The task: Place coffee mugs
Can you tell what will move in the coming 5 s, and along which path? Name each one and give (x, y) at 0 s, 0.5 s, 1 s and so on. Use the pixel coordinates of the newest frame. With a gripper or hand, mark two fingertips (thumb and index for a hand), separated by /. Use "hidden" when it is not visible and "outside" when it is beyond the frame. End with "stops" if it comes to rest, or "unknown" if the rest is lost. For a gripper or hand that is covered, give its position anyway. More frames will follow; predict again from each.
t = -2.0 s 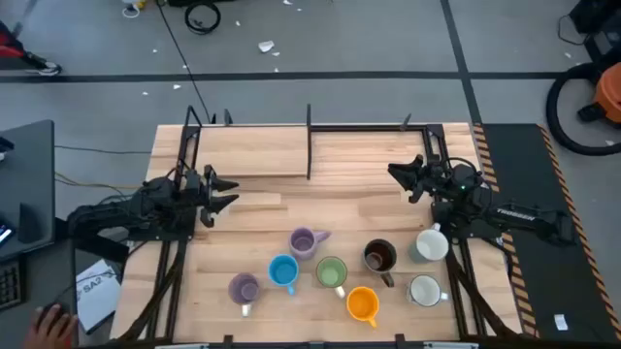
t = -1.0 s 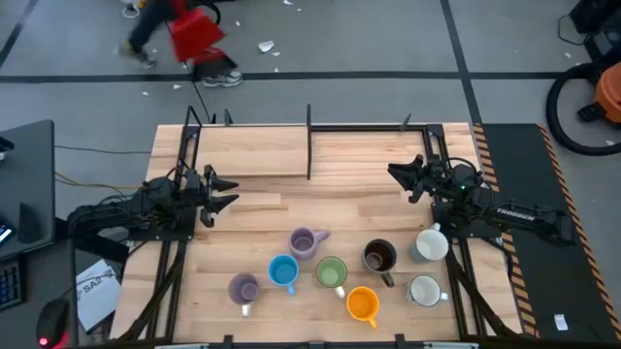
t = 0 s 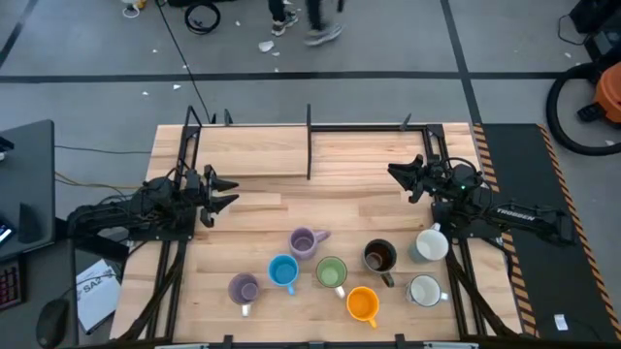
robot's left gripper: (239, 185)/(239, 195) (239, 185)/(239, 195) (238, 185)/(236, 194) (236, 188)/(233, 198) (233, 199)/(228, 209) (234, 183)/(231, 192) (235, 184)/(232, 192) (237, 187)/(235, 195) (240, 194)/(240, 201) (235, 193)/(233, 204) (234, 192)/(231, 202)
robot's right gripper: (387, 169)/(388, 165) (387, 169)/(388, 165) (387, 168)/(388, 165) (394, 165)/(392, 162) (378, 165)/(378, 160) (356, 181)/(357, 175) (331, 194)/(331, 184) (313, 213)/(310, 202) (301, 229)/(297, 219) (302, 235)/(301, 225) (295, 237)/(297, 227)

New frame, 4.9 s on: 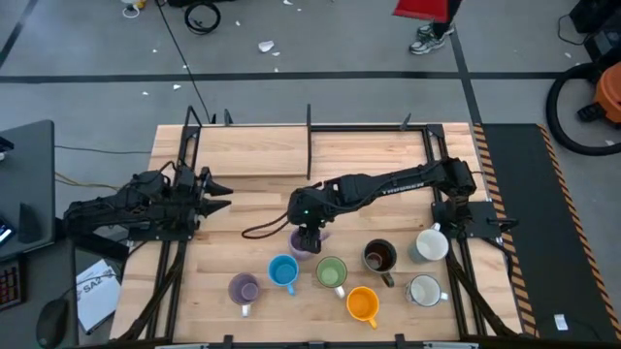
red dustpan: (422, 5) (407, 8) (376, 35) (367, 62) (362, 79) stops
red broom: hidden hidden hidden hidden (279, 8) (166, 25) (150, 43) (185, 48) (193, 44) (167, 62) (217, 58)
robot's right gripper: (297, 236)/(298, 226) (293, 246)/(298, 237) (318, 245)/(323, 236) (322, 237)/(325, 227) (327, 226)/(328, 216) (317, 211)/(319, 202) (307, 200)/(307, 189) (301, 229)/(299, 217) (302, 258)/(299, 243) (302, 261)/(300, 246) (308, 253)/(307, 242)

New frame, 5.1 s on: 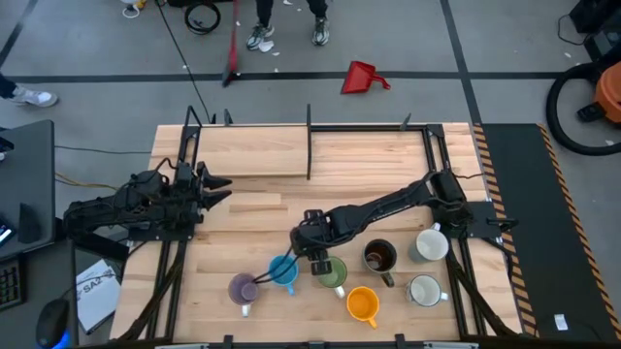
lavender ribbed mug: hidden hidden hidden hidden (292, 201) (286, 175) (286, 165) (283, 142) (282, 137) (293, 152) (292, 155)
red broom: (231, 56) (285, 54) hidden (301, 3) hidden hidden hidden (330, 3) (315, 14) (360, 6) (308, 16)
robot's left gripper: (232, 182)/(232, 191) (232, 179)/(232, 188) (231, 176)/(232, 185) (231, 176)/(232, 185) (229, 169)/(231, 178) (237, 171)/(239, 180) (251, 168)/(255, 178) stops
robot's right gripper: (308, 251)/(307, 242) (307, 245)/(306, 241) (306, 245)/(305, 242) (300, 243)/(298, 240) (295, 218)/(293, 215) (288, 185)/(287, 183) (293, 179)/(291, 176) (288, 153)/(287, 151) (288, 150)/(287, 147) (295, 164)/(294, 162) (297, 169)/(295, 167)

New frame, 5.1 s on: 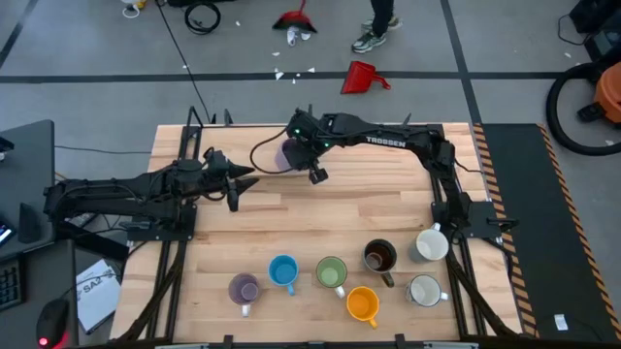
lavender ribbed mug: (291, 155) (274, 134) (277, 111) (275, 135) (284, 151) (289, 157) (290, 156) (290, 155) hidden hidden hidden
red broom: (295, 18) (291, 41) (242, 6) (262, 38) (296, 49) (304, 48) (299, 40) (298, 39) (305, 41) (317, 41) (327, 43)
hand on the right: outside outside outside outside outside outside (385, 41)/(388, 47) (380, 63)/(383, 70) (373, 77)/(377, 82) (368, 73)/(372, 79) (365, 72)/(369, 78)
robot's right gripper: (293, 167)/(291, 164) (278, 145)/(277, 142) (279, 127)/(279, 124) (277, 148)/(277, 145) (284, 163)/(284, 160) (290, 166)/(289, 163) (291, 164)/(290, 161) (291, 165)/(289, 157) (290, 161)/(288, 152) (284, 162)/(284, 153) (288, 154)/(286, 145)

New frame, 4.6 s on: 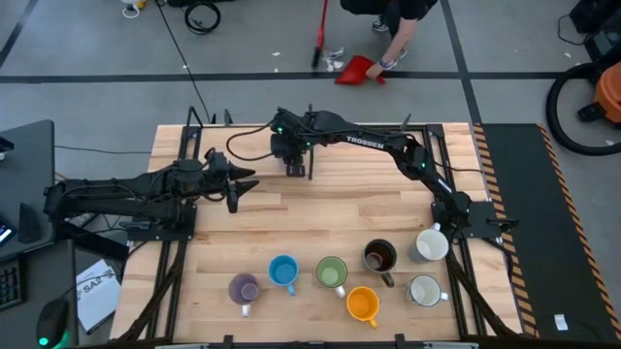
red broom: (319, 41) (329, 44) (339, 47) (348, 50) (345, 50) (342, 46) (335, 35) (323, 27) (340, 44) (348, 49) (344, 33)
robot's right gripper: (284, 160)/(284, 151) (288, 151)/(287, 142) (288, 148)/(286, 139) (289, 139)/(288, 129) (288, 163)/(286, 154) (295, 166)/(293, 157) (294, 164)/(293, 155) (292, 160)/(291, 151) (293, 156)/(291, 147) stops

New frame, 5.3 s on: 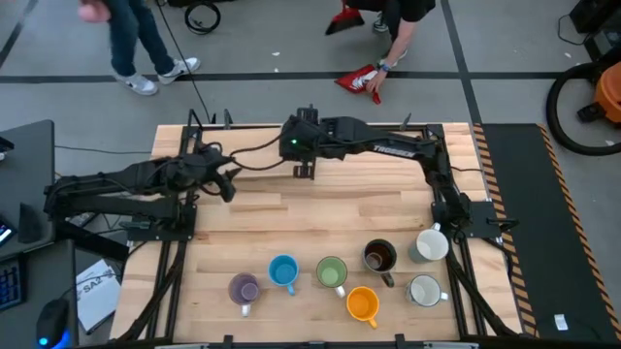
red dustpan: (359, 80) (361, 83) (361, 83) (363, 85) (366, 82) (369, 79) (367, 59) (376, 14) hidden hidden hidden
red broom: (344, 18) (348, 36) (357, 60) (343, 56) (337, 44) (331, 32) (321, 12) hidden hidden hidden hidden
hand on the right: (366, 86)/(370, 92) (367, 88)/(371, 94) (367, 88)/(371, 94) (369, 88)/(373, 94) (374, 86)/(378, 92) (378, 84)/(383, 90) (382, 61)/(386, 67) (394, 15)/(399, 21) outside outside outside
robot's left gripper: (235, 158)/(242, 167) (214, 159)/(222, 167) (206, 157)/(214, 164) (190, 163)/(199, 170) (212, 161)/(218, 170) (201, 159)/(208, 168) (190, 165)/(198, 172) (182, 172)/(190, 180) (181, 168)/(189, 176) (180, 164)/(188, 173) (184, 160)/(192, 169)
robot's right gripper: (293, 147)/(294, 137) (302, 153)/(303, 144) (309, 169)/(310, 160) (317, 175)/(319, 167) (304, 200)/(305, 191) (297, 210)/(298, 201) (294, 220)/(294, 212) (297, 217)/(297, 209) (302, 216)/(303, 208) (296, 218)/(295, 210) (312, 229)/(312, 221)

